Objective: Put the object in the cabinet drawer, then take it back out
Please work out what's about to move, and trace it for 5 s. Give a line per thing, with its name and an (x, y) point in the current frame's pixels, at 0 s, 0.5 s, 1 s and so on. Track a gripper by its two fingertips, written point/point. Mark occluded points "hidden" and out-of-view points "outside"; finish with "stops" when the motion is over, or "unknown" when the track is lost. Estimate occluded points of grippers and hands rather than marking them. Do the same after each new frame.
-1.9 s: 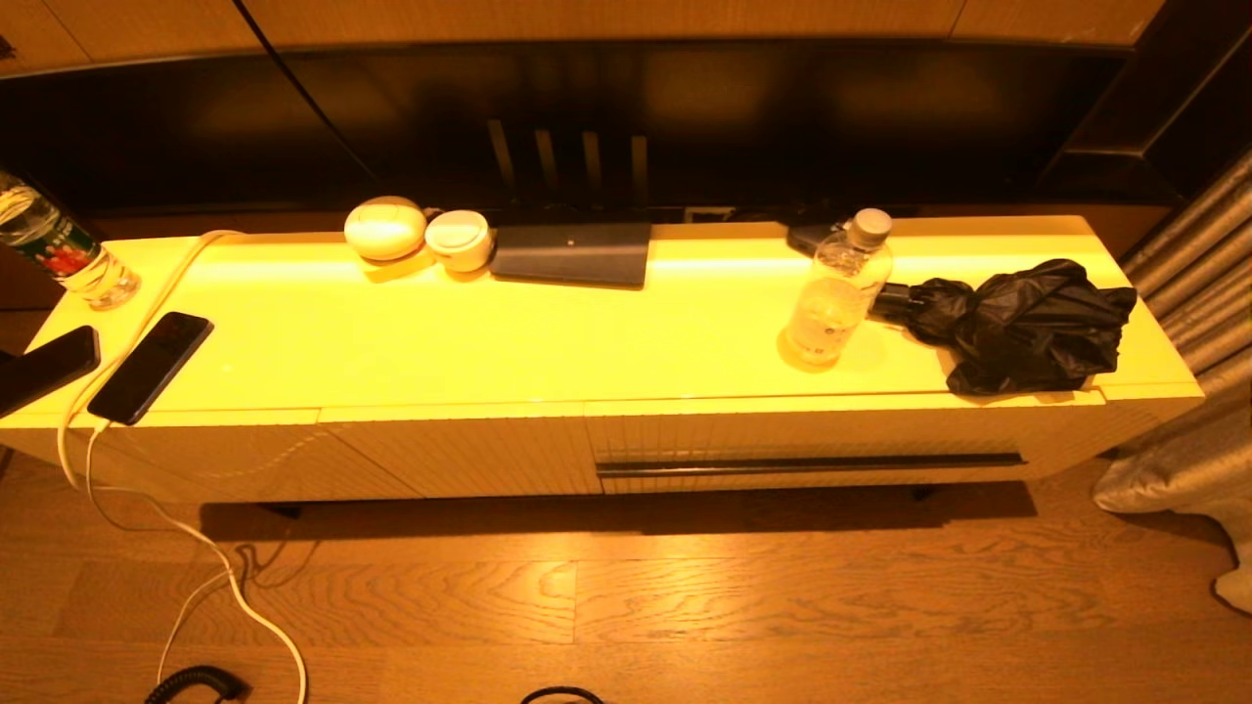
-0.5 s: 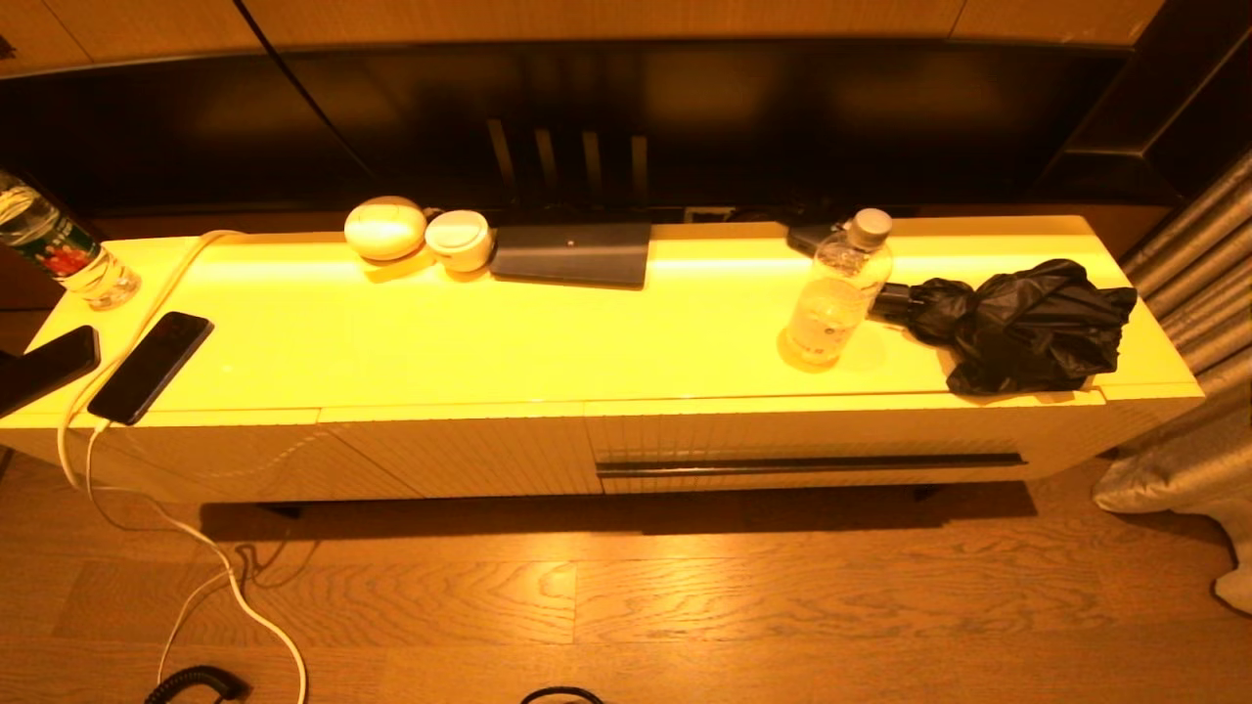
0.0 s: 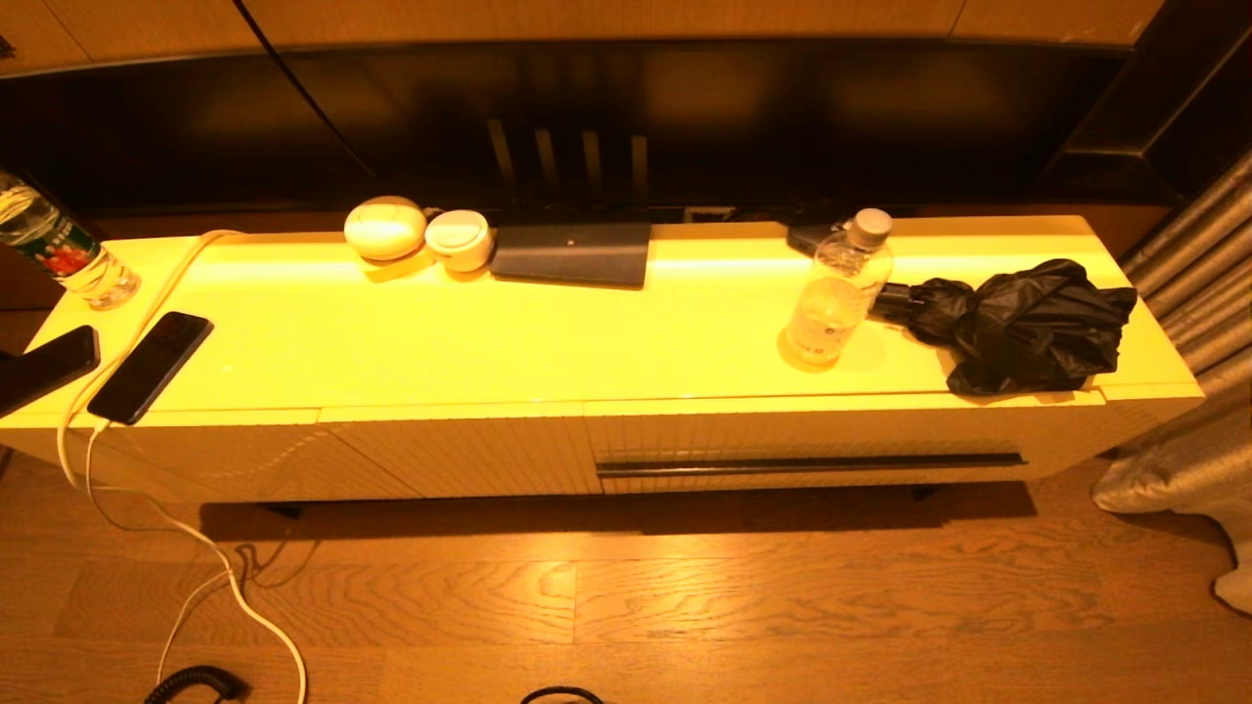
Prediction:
robot's right gripper: outside (1241, 498)/(1243, 495) (1016, 541)/(1016, 538) (898, 587)/(898, 585) (871, 594)/(871, 592) (870, 585)/(864, 559) (872, 592)/(855, 523) (855, 581)/(840, 501) (842, 566)/(829, 485) (837, 544)/(826, 465) (842, 535)/(834, 458)

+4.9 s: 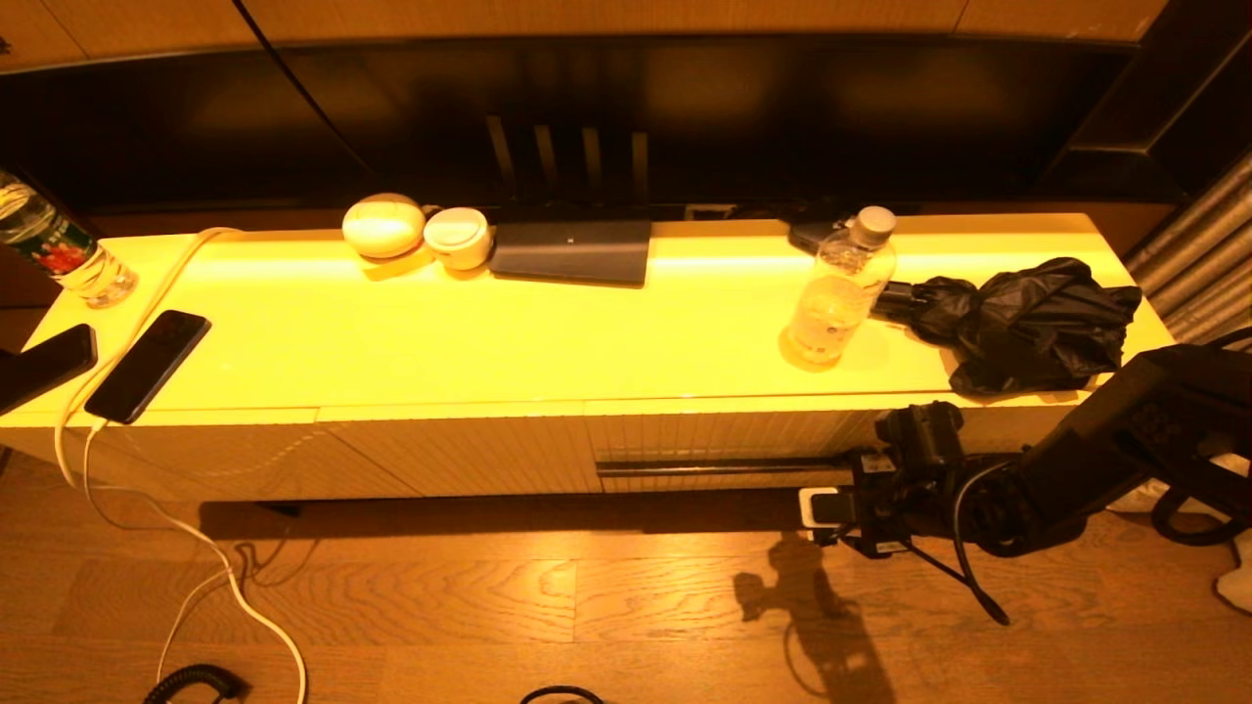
white drawer with black handle: (826, 395) (826, 395) (826, 395) (832, 417) (837, 442) stops
robot's right gripper: (843, 536)/(834, 459) (837, 531)/(832, 455) (842, 552)/(834, 473) (860, 600)/(846, 514) (885, 650)/(862, 556) (938, 656)/(911, 542) (999, 661)/(1007, 533) (880, 569)/(947, 505) (838, 511)/(858, 506) (847, 486)/(849, 486) (845, 460)/(847, 460)

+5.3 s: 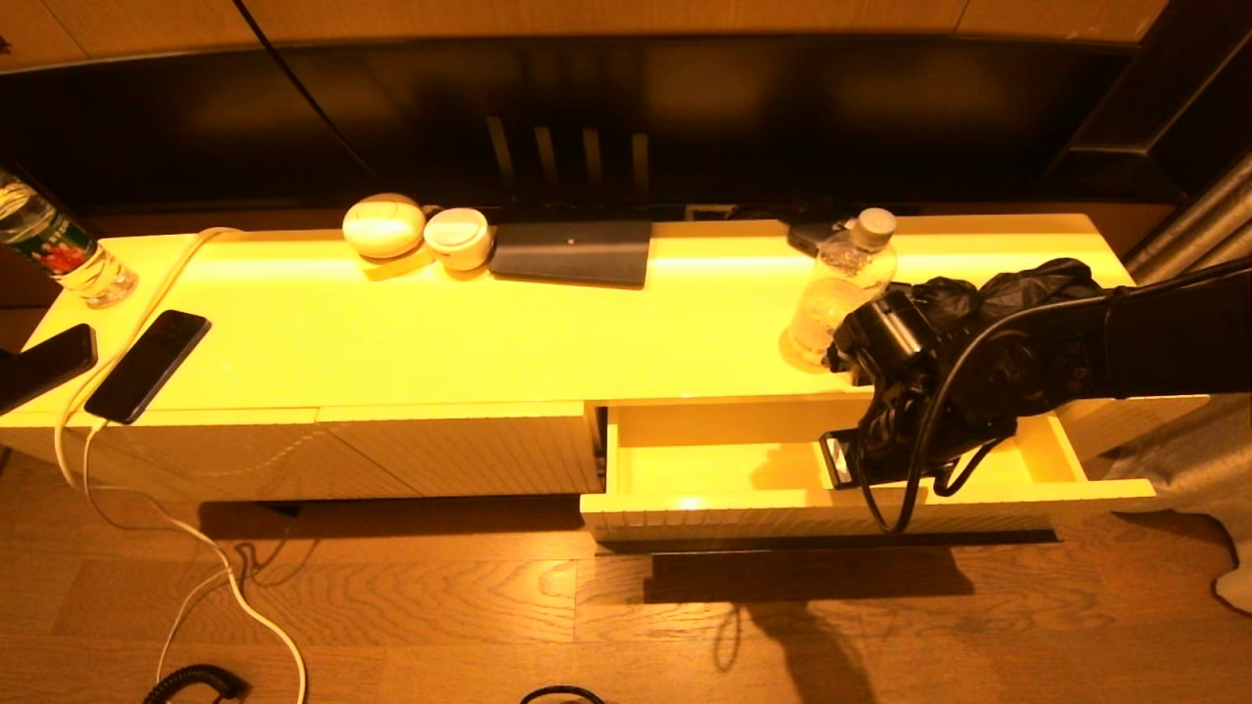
white drawer with black handle: (839, 452) (845, 466) (851, 489) (856, 511) stops
robot's right gripper: (845, 473)/(847, 473) (862, 511)/(864, 511) (887, 555)/(889, 555) (885, 605)/(887, 605) (886, 609)/(888, 609) (906, 506)/(908, 506) (1019, 414)/(1021, 413) (1038, 398)/(1039, 395) (1025, 394)/(1015, 332) (1026, 382)/(1007, 299) (1007, 368)/(998, 281)

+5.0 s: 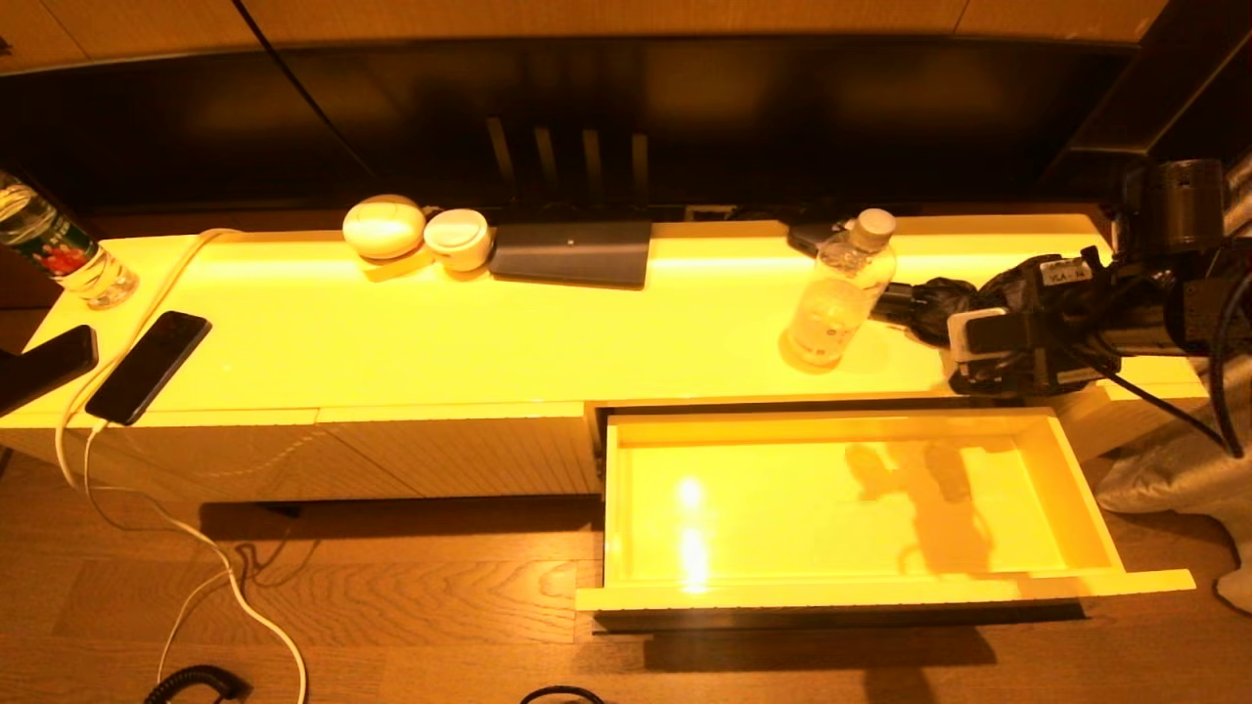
black folded umbrella: (1013, 327) (1013, 327) (1013, 327) (1009, 324) (1017, 345) (1032, 379) (1047, 412) (1083, 440) (1060, 483) (1033, 490) (1010, 493)
robot's right gripper: (1007, 368)/(998, 281) (972, 347)/(981, 262) (963, 343)/(977, 259) (972, 331)/(983, 281) (974, 325)/(982, 290) (1004, 323)/(1011, 289) (1097, 358)/(1097, 355) (1159, 390)/(1159, 388) (1131, 424)/(1131, 422) (1083, 438)/(1084, 436) (1057, 442)/(1057, 440)

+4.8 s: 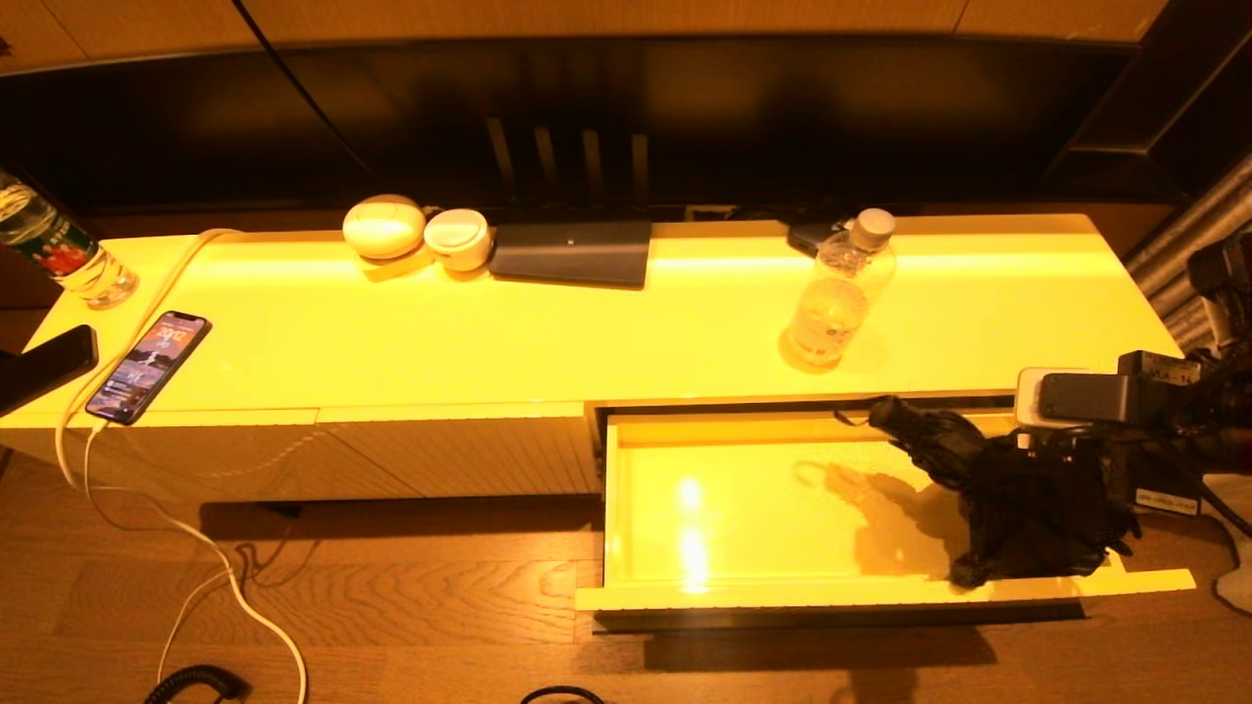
black folded umbrella: (1017, 491) (999, 498) (998, 510) (986, 518) (972, 522) stops
robot's right gripper: (1066, 438)/(1067, 436) (1056, 452)/(1056, 450) (1055, 480)/(1055, 478) (1035, 496)/(1034, 494) (1001, 500)/(1001, 498) (1006, 530)/(998, 479) (1028, 501)/(1030, 415) (1010, 459)/(1071, 381) (937, 377)/(1026, 347) (857, 332)/(942, 307) (806, 292)/(890, 265)

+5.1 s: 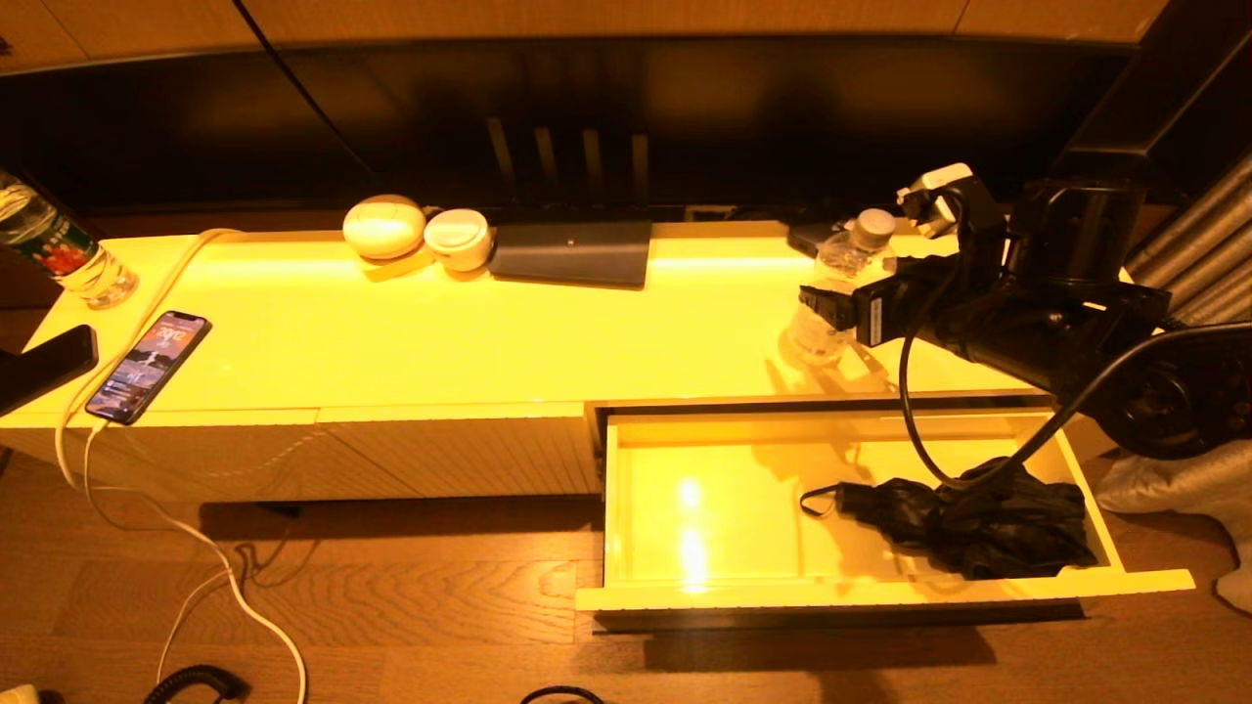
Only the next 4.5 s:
clear bottle with white cap: (837, 291) (837, 291) (834, 285) (830, 277) (843, 293) (859, 314) (876, 336) (865, 406) (845, 481) (827, 520)
robot's right gripper: (799, 287)/(883, 261) (793, 273)/(879, 244) (790, 250)/(877, 222) (776, 237)/(865, 209) (784, 244)/(841, 226) (795, 276)/(845, 249) (828, 326)/(866, 280) (837, 396)/(857, 340) (845, 483)/(843, 426) (830, 523)/(823, 467)

